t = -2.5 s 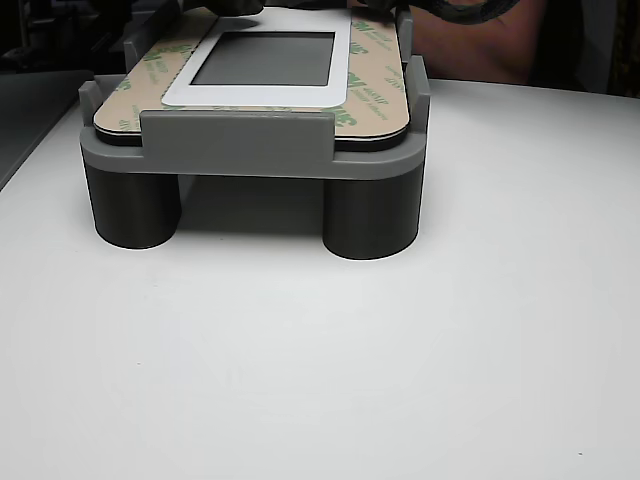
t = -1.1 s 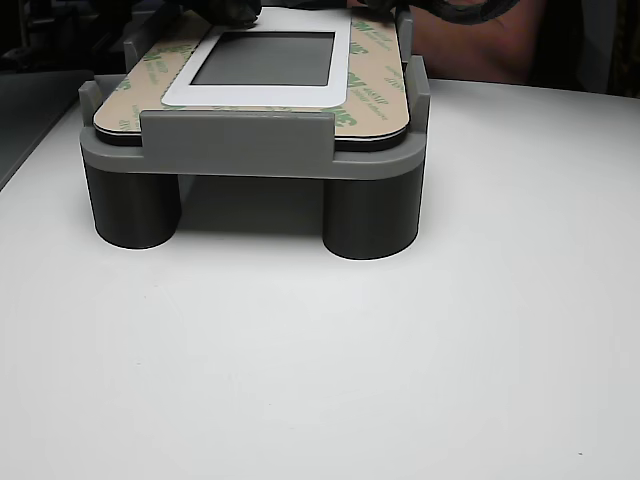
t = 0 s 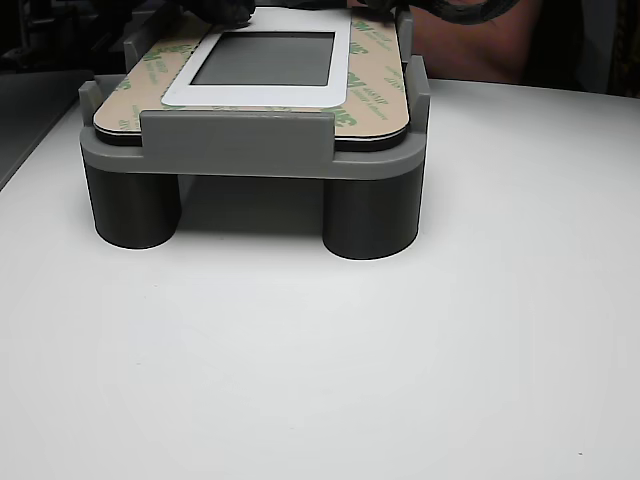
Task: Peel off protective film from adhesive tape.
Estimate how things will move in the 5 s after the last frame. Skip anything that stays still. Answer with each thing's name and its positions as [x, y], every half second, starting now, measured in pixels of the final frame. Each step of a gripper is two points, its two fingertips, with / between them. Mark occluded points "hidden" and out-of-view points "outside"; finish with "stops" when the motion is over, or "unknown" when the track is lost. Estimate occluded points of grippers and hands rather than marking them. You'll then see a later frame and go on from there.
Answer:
left gripper: [228, 25]/[247, 21] [227, 22]/[246, 18] [225, 20]/[246, 15] [224, 17]/[245, 12] [223, 16]/[244, 11] [222, 16]/[243, 11] [221, 15]/[241, 10] [219, 14]/[239, 9] [217, 13]/[237, 8] stops

